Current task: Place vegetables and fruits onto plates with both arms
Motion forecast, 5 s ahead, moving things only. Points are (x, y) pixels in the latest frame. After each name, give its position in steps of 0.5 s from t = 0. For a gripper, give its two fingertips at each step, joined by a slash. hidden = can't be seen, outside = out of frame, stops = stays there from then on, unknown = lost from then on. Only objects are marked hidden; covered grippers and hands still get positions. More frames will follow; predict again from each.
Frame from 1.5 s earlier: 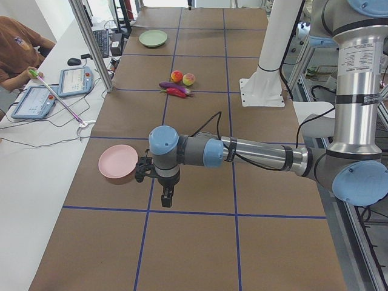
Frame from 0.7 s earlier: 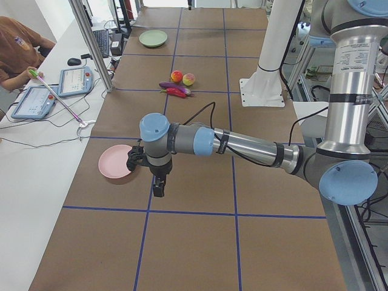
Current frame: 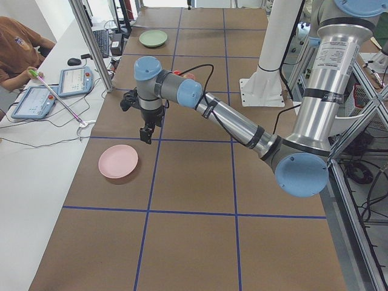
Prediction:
robot's left gripper: (150, 138)/(159, 123) (159, 109)/(167, 96) (169, 93)/(172, 81) (168, 91)/(170, 80) (168, 94)/(170, 84) (168, 96)/(170, 86) (171, 96)/(173, 86) (172, 96)/(173, 87) (171, 96)/(173, 89) stops

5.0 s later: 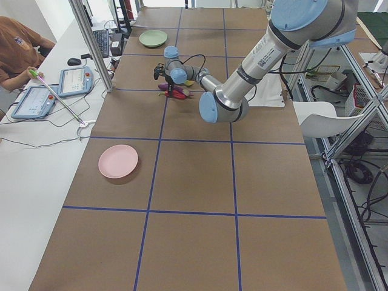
red chili pepper: (174, 95) (174, 95) (174, 95) (173, 94) (172, 93) (162, 94) (146, 97) (130, 115) (118, 131) (110, 146) (107, 157)
robot's left gripper: (170, 96)/(172, 90) (170, 97)/(171, 91) (171, 97)/(172, 91) (171, 98)/(173, 91) (172, 98)/(173, 93) (162, 93)/(162, 89) (145, 101)/(145, 96) (127, 117)/(129, 112) (112, 141)/(114, 136) (104, 155)/(106, 151) (105, 160)/(107, 156)
robot's right gripper: (187, 9)/(187, 5) (187, 9)/(187, 5) (187, 9)/(187, 5) (187, 9)/(187, 5) (186, 9)/(187, 5) (185, 9)/(185, 5) (179, 12)/(179, 8) (173, 24)/(176, 21) (175, 41)/(178, 37) (178, 53)/(181, 48) (181, 61)/(184, 56)

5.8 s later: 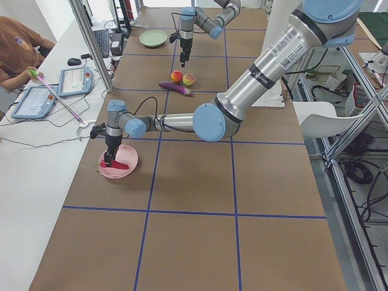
yellow-pink peach: (189, 79) (189, 79) (189, 79) (189, 79) (188, 79) (187, 78) (180, 65) (175, 48) (170, 38) (165, 29) (161, 20)
red-orange pomegranate: (176, 76) (176, 76) (176, 76) (176, 76) (176, 76) (175, 76) (171, 75) stops
robot's left gripper: (109, 166)/(112, 161) (105, 168)/(112, 158) (103, 169)/(110, 158) (102, 168)/(109, 158) (104, 160)/(111, 148) (109, 149)/(114, 136) (127, 130)/(130, 118) (149, 109)/(151, 97) (170, 92)/(172, 81) (175, 89)/(177, 79) (175, 91)/(179, 81)
robot's right gripper: (183, 67)/(186, 61) (183, 74)/(187, 67) (184, 78)/(188, 71) (186, 81)/(189, 74) (187, 82)/(190, 75) (185, 81)/(188, 74) (178, 66)/(182, 61) (173, 50)/(178, 46) (165, 32)/(169, 29) (162, 23)/(163, 18) (160, 22)/(161, 16)

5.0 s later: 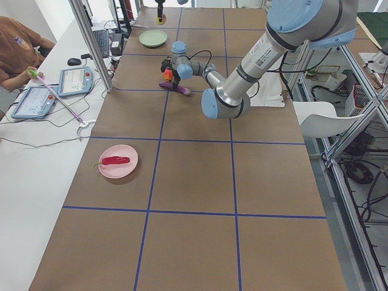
purple eggplant: (175, 88) (175, 87) (176, 86) (164, 84) (149, 81) (130, 97) (110, 114) (105, 127) (106, 138) (108, 147) (110, 151)
yellow-pink peach: (161, 19) (160, 21) (159, 22) (159, 24) (158, 26) (159, 31) (159, 37) stops
robot's left gripper: (175, 91)/(179, 81) (176, 92)/(179, 83) (178, 92)/(180, 85) (173, 88)/(174, 84) (154, 85)/(155, 80) (130, 94)/(132, 90) (111, 116)/(114, 111) (108, 135)/(111, 130) (107, 146)/(111, 142) (112, 150)/(115, 146) (110, 151)/(116, 144)
robot's right gripper: (160, 22)/(161, 16) (159, 24)/(160, 18) (159, 25)/(159, 19) (159, 25)/(160, 20) (159, 28)/(159, 23) (159, 34)/(159, 28) (160, 37)/(159, 30) (158, 37)/(157, 30) (156, 33)/(157, 28) (156, 36)/(158, 32) (160, 46)/(163, 42)

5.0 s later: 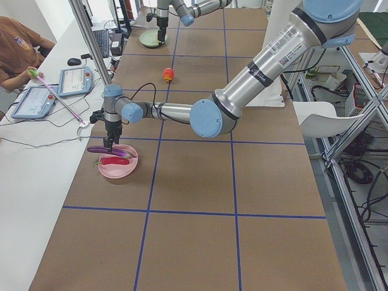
robot's left gripper: (110, 151)/(116, 144) (105, 143)/(113, 132) (107, 135)/(114, 124) (108, 137)/(115, 125) (109, 138)/(116, 126) stops
robot's right gripper: (160, 46)/(163, 42) (163, 58)/(166, 52) (167, 67)/(169, 60) (168, 70)/(170, 62) (168, 71)/(169, 62) (167, 73)/(168, 63) (167, 74)/(167, 65) stops

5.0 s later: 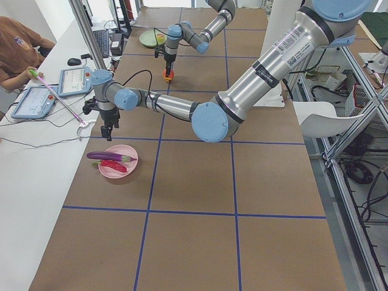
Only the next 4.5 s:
red-orange pomegranate: (169, 74) (167, 73) (166, 72) (161, 60) (157, 44) (156, 27) (154, 22) (152, 24) (151, 26) (150, 31)
robot's left gripper: (110, 141)/(117, 129) (110, 140)/(117, 129) (110, 139)/(117, 127) (116, 127)/(121, 115) (128, 116)/(132, 104) (135, 118)/(140, 106) (137, 118)/(142, 105) (137, 122)/(144, 109) stops
robot's right gripper: (166, 77)/(167, 68) (166, 77)/(166, 70) (164, 75)/(165, 69) (158, 63)/(159, 57) (154, 45)/(155, 39) (154, 28)/(154, 23) (154, 23)/(152, 18) (153, 27)/(151, 21) (150, 29)/(149, 23) (149, 33)/(148, 26)

